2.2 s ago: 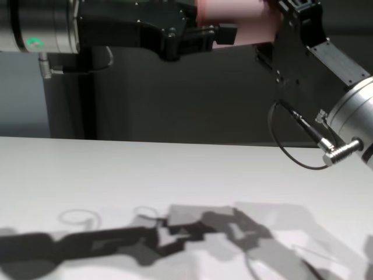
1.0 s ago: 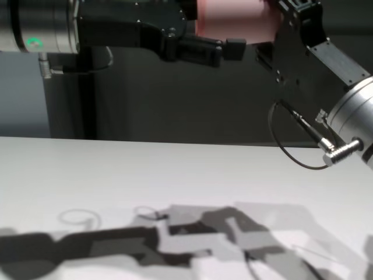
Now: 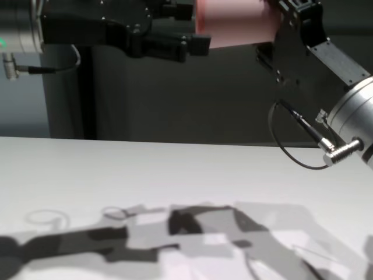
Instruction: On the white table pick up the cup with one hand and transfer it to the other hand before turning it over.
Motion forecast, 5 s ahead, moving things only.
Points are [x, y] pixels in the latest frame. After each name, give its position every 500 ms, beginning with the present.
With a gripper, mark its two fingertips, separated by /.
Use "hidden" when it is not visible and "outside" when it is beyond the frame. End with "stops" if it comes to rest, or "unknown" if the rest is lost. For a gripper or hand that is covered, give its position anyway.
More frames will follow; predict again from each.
pink cup: [238, 19] [238, 19] [238, 19] [238, 19] [238, 19] [238, 19] [238, 19] [238, 19] [241, 37] [244, 56] [243, 79]
robot's left gripper: [194, 5]/[210, 34] [147, 10]/[169, 34] [98, 22]/[130, 40] [81, 52]/[119, 71] [78, 88]/[116, 108] [79, 105]/[117, 128] [83, 108]/[120, 132] stops
robot's right gripper: outside/[248, 31] outside/[248, 31] outside/[248, 31] outside/[248, 31] outside/[248, 31] outside/[248, 31] outside/[248, 31] outside/[250, 35] [258, 3]/[265, 43] [262, 13]/[281, 46] [240, 50]/[269, 71]

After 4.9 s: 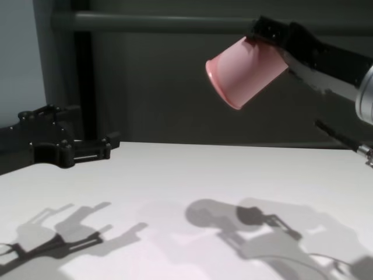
pink cup: [246, 70] [233, 117] [216, 154] [205, 181] [205, 194] [207, 201] [209, 202] [211, 204] stops
robot's right gripper: [245, 41]/[273, 64] [225, 88]/[259, 98] [207, 129]/[242, 131] [193, 158]/[227, 156] [191, 173]/[225, 170] [193, 180]/[227, 177] [191, 182]/[230, 178] [188, 182]/[233, 177] [187, 181]/[234, 177] [188, 166]/[235, 161] [196, 124]/[245, 120]

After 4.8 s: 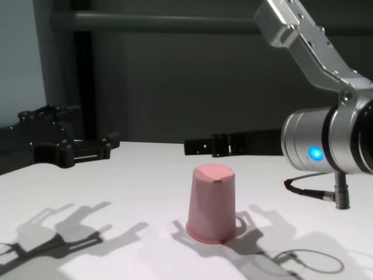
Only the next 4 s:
robot's right gripper: [191, 143]/[238, 138] [213, 103]/[261, 101] [251, 114]/[299, 115] [272, 144]/[319, 145] [273, 148]/[321, 148] [271, 146]/[318, 147] stops

